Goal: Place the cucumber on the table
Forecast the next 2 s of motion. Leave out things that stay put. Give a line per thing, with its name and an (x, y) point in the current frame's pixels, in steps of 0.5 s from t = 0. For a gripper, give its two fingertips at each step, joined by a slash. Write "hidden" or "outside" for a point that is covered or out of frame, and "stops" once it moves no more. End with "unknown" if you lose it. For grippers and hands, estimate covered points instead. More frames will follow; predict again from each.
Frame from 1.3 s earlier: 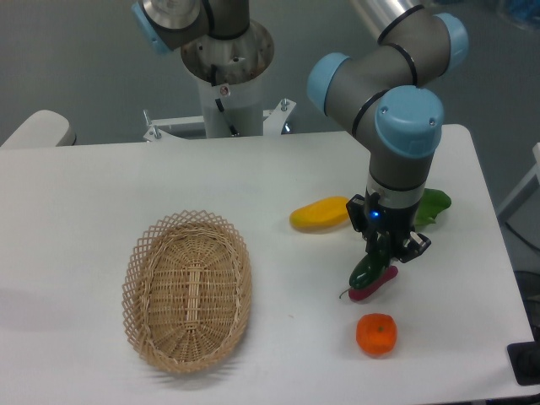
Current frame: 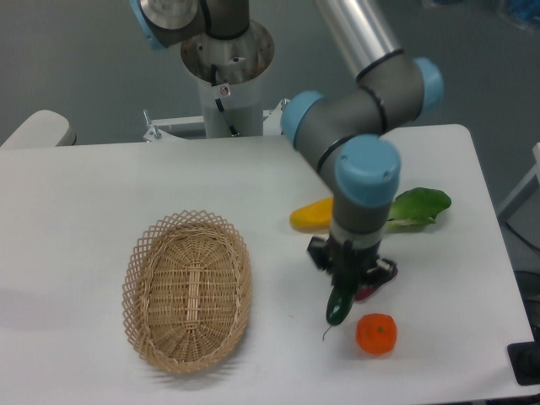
green cucumber: (343, 292) (324, 310) (304, 329) (293, 336) (292, 328)
black robot gripper: (335, 280)/(357, 284) (314, 301)/(338, 306) (292, 321)/(319, 327) (299, 317)/(335, 328) (341, 281)/(396, 303)

